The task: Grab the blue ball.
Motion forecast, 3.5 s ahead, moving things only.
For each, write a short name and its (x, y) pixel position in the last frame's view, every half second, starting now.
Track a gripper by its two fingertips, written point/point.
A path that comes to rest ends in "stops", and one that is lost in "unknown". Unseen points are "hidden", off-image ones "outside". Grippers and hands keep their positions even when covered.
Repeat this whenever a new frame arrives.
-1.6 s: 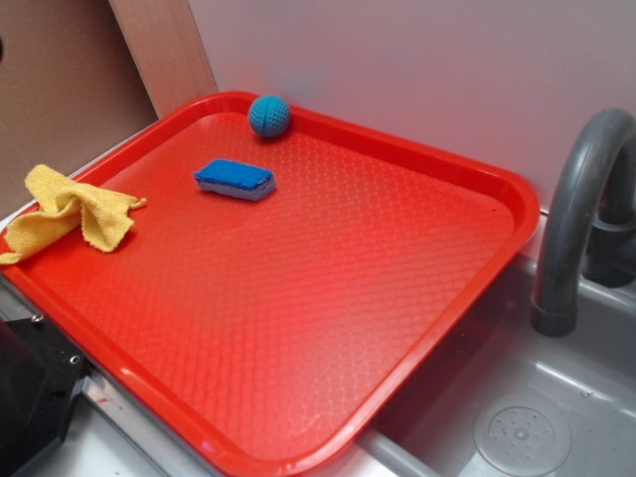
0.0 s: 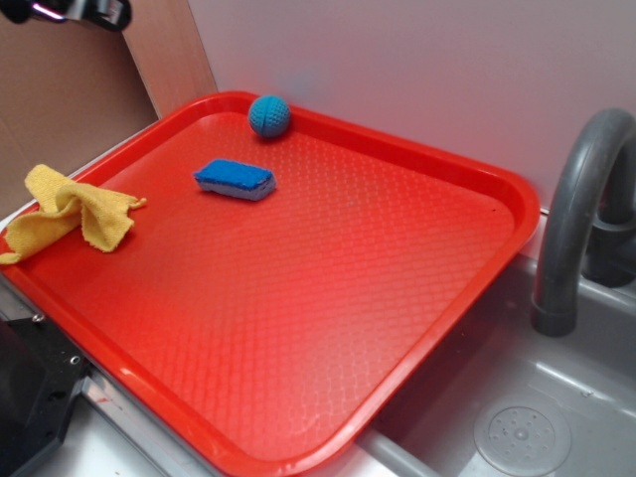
blue ball: (268, 116) (268, 116) (268, 116) (268, 116) (268, 117) (264, 117) (233, 88) (176, 29)
robot's right gripper: outside (100, 13)/(152, 19) (162, 30)/(208, 27) (208, 46)/(246, 51) (240, 60)/(273, 74) (245, 74)/(279, 88) (243, 62)/(270, 75) outside

